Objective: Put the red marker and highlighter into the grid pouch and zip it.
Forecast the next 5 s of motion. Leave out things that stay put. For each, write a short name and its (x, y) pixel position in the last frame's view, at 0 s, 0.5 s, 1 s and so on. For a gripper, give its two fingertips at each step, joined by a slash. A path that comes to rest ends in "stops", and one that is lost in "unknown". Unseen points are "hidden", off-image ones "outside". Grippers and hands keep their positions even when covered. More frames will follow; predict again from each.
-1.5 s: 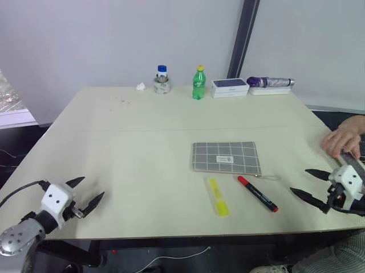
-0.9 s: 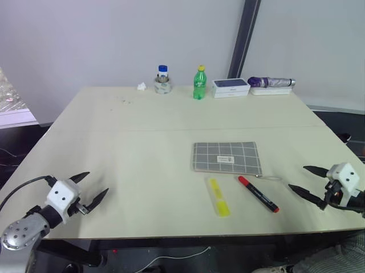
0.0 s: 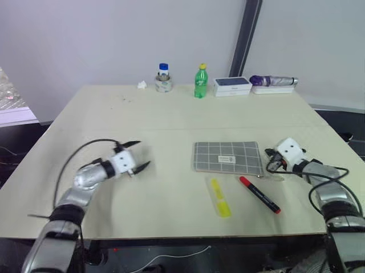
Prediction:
gray grid zipper pouch: (227, 158) (224, 157) (221, 155) (221, 154) (220, 155) (210, 149) (201, 142) (190, 141) (190, 143) (191, 143) (196, 148)
left gripper: (141, 141)/(151, 161) (163, 142)/(168, 161) (184, 142)/(186, 162) (189, 145)/(189, 161) (189, 151)/(188, 159) (178, 150)/(178, 153) (167, 147)/(168, 150) (158, 146)/(160, 150) (159, 146)/(160, 150) (162, 147)/(164, 151) (166, 149)/(168, 153)
right gripper: (265, 150)/(266, 155) (259, 151)/(259, 156) (253, 152)/(253, 156) (252, 153)/(252, 157) (251, 154)/(251, 157) (256, 153)/(255, 154) (247, 147)/(242, 151) (232, 149)/(216, 158) (218, 152)/(212, 156) (202, 152)/(200, 155) (187, 156)/(183, 161)

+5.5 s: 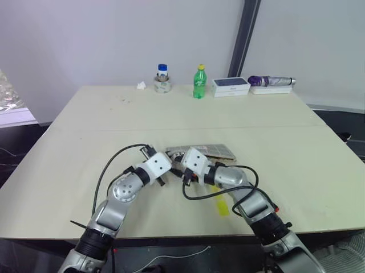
gray grid zipper pouch: (201, 153) (191, 144) (188, 145) (188, 145) (189, 146) (190, 147) (192, 147) (200, 149) (205, 156) (203, 156) (200, 154)
yellow highlighter: (218, 197) (218, 197) (218, 197) (218, 197) (218, 187) (217, 177) (217, 167) (219, 162) (211, 162) (208, 156) hidden
left gripper: (169, 151)/(171, 155) (164, 144)/(165, 148) (161, 144)/(163, 149) (161, 144)/(163, 149) (162, 145)/(164, 149) (164, 145)/(165, 150) (165, 146)/(166, 151) (172, 148)/(172, 153) (177, 154)/(177, 160) (174, 150)/(173, 155) (169, 147)/(169, 152)
right gripper: (172, 159)/(168, 167) (214, 151)/(200, 172) (238, 182)/(218, 198) (227, 187)/(212, 205) (222, 184)/(213, 196) (223, 176)/(215, 186) (224, 168)/(218, 176) (226, 161)/(221, 170) (210, 158)/(208, 166) (203, 148)/(202, 170) (218, 154)/(214, 176)

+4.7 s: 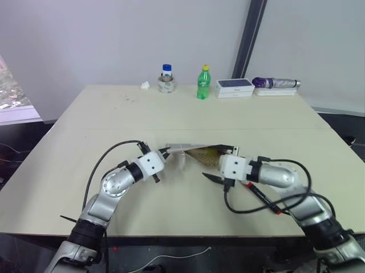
gray grid zipper pouch: (201, 154) (199, 154) (198, 155) (199, 156) (206, 157) (211, 158) (213, 160) (215, 162) (219, 165) (224, 168) (225, 167)
red marker with black barrel: (261, 195) (258, 188) (256, 182) (248, 175) (233, 171) (233, 176) hidden hidden hidden hidden hidden
left gripper: (171, 147)/(171, 152) (169, 147)/(169, 152) (167, 148)/(167, 153) (169, 149)/(169, 154) (178, 150)/(177, 155) (181, 150)/(181, 155) (183, 153)/(182, 158) (185, 156)/(184, 161) (188, 160)/(187, 166) (193, 162)/(192, 168) (194, 159)/(192, 165)
right gripper: (205, 146)/(202, 173) (226, 160)/(223, 178) (247, 174)/(243, 184) (253, 177)/(249, 183) (238, 170)/(234, 176) (239, 176)/(236, 183) (230, 171)/(226, 186) (220, 167)/(216, 190) (209, 173)/(202, 198) (203, 182)/(191, 202) (199, 176)/(191, 188)

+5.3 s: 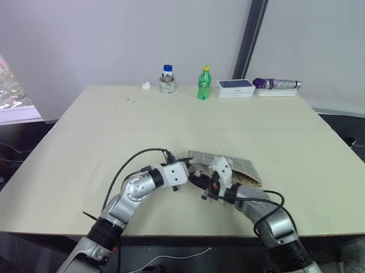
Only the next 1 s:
gray grid zipper pouch: (225, 167) (207, 158) (196, 164)
left gripper: (193, 158)/(192, 164) (176, 152)/(175, 158) (151, 152)/(165, 173)
right gripper: (190, 173)/(188, 177) (249, 174)/(246, 177) (254, 159)/(241, 175)

